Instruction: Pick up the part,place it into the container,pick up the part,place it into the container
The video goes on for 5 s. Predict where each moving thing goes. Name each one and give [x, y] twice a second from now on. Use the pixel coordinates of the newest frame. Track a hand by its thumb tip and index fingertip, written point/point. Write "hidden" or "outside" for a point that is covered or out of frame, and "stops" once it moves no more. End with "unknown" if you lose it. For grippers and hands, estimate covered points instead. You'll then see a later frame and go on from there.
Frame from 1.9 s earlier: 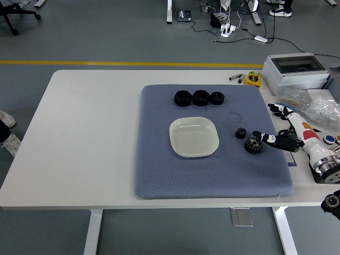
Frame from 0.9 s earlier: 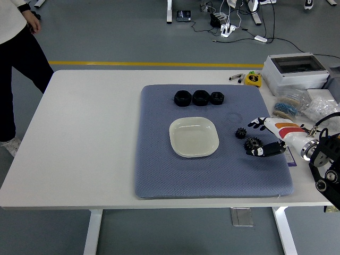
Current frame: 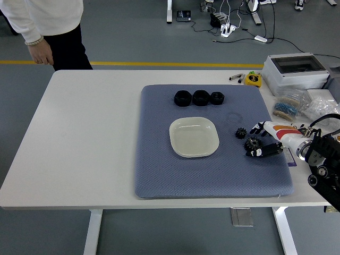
large black gear: [253, 145] [253, 145] [253, 144] [251, 139] [236, 125] [210, 129] [194, 138] [193, 149] stops
white and black robot hand: [246, 154]/[250, 133] [247, 154]/[253, 137] [249, 152]/[256, 138] [246, 147]/[253, 133] [232, 136]/[237, 118] [207, 139]/[210, 121] [192, 144]/[193, 120] [197, 143]/[200, 110] [225, 132]/[229, 103] [235, 140]/[242, 119] [235, 141]/[242, 125]
human hand with bracelet on the left: [52, 59]/[52, 65] [99, 58]/[100, 64] [122, 29]/[120, 44] [152, 29]/[148, 37] [164, 44]/[160, 49] [163, 46]/[159, 51] [163, 47]/[158, 52] [162, 47]/[157, 52] [160, 46]/[156, 52] [163, 47]/[159, 51] [167, 46]/[162, 51]

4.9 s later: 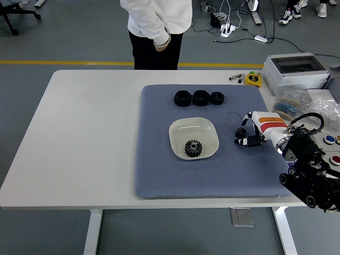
small black gear: [241, 133] [241, 133] [241, 133] [241, 133] [243, 131] [245, 128] stops
white and black robot hand: [235, 141]/[242, 125] [235, 140]/[243, 127] [236, 139]/[244, 130] [237, 140]/[247, 134] [241, 135]/[253, 133] [245, 138]/[258, 130] [242, 132]/[257, 114] [235, 134]/[250, 115] [240, 133]/[253, 122] [239, 132]/[251, 124] [237, 133]/[249, 125]
human hand with bracelet on the left: [167, 46]/[161, 51] [167, 46]/[162, 51] [169, 46]/[163, 51] [167, 46]/[162, 51] [162, 46]/[157, 51] [160, 46]/[154, 51] [173, 42]/[174, 47] [226, 100]/[233, 107] [222, 90]/[226, 97] [214, 81]/[217, 88] [213, 80]/[216, 87]

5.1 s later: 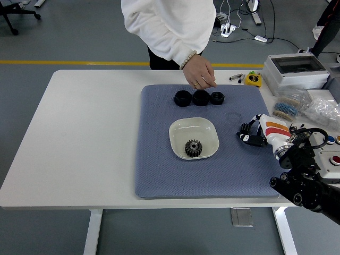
small black gear: [245, 129] [247, 130] [246, 125] [231, 115] [198, 123] [181, 142] [180, 149] stops
white and black robot hand: [237, 133]/[248, 125] [243, 134]/[250, 127] [243, 130]/[249, 122] [228, 121]/[234, 112] [197, 130]/[201, 119] [182, 146]/[186, 130] [184, 143]/[193, 120] [212, 112]/[220, 93] [273, 99]/[267, 73] [278, 114]/[288, 94] [274, 114]/[274, 91]
human hand with bracelet on the left: [213, 80]/[216, 87] [213, 82]/[216, 89] [217, 75]/[220, 81] [220, 63]/[224, 67] [201, 53]/[204, 59] [137, 47]/[136, 52] [69, 39]/[65, 43] [14, 26]/[7, 31] [8, 7]/[5, 12] outside outside

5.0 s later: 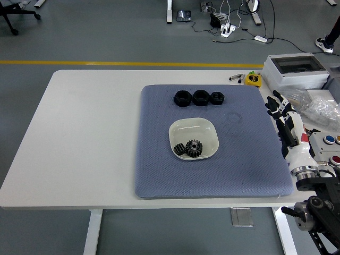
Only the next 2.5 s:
white and black robot hand: [274, 114]/[274, 91] [271, 117]/[268, 94] [269, 118]/[265, 95] [271, 116]/[266, 93] [271, 114]/[265, 90] [269, 114]/[263, 90]

